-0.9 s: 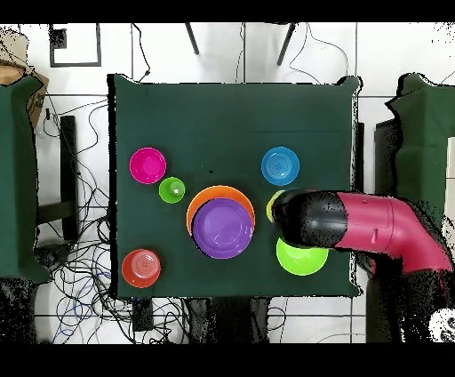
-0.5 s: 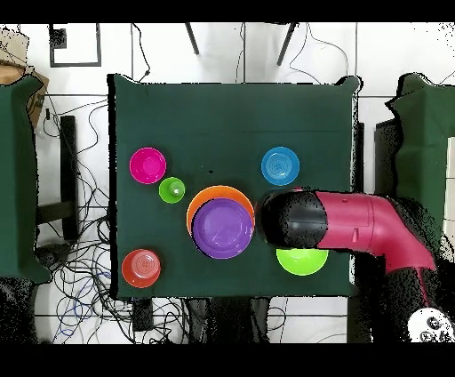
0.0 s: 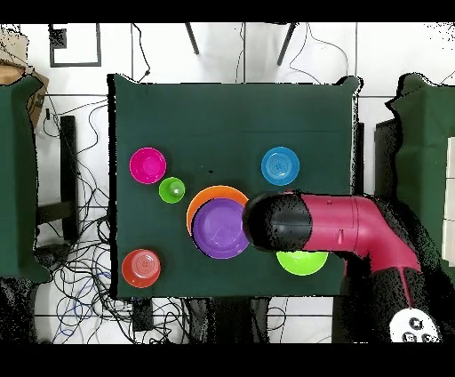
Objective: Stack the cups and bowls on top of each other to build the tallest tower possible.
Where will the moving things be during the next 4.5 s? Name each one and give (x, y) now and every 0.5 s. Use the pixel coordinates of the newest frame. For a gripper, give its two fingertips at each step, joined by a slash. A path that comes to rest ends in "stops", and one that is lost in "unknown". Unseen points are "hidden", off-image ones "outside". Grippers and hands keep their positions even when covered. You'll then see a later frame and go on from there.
gripper: (284, 206)/(284, 206) (282, 210)/(282, 210) (274, 213)/(274, 213) (267, 213)/(267, 213) (267, 215)/(267, 215) (267, 218)/(267, 218) (260, 219)/(260, 219) (253, 215)/(253, 215) (256, 217)/(256, 217) (254, 220)/(254, 220)

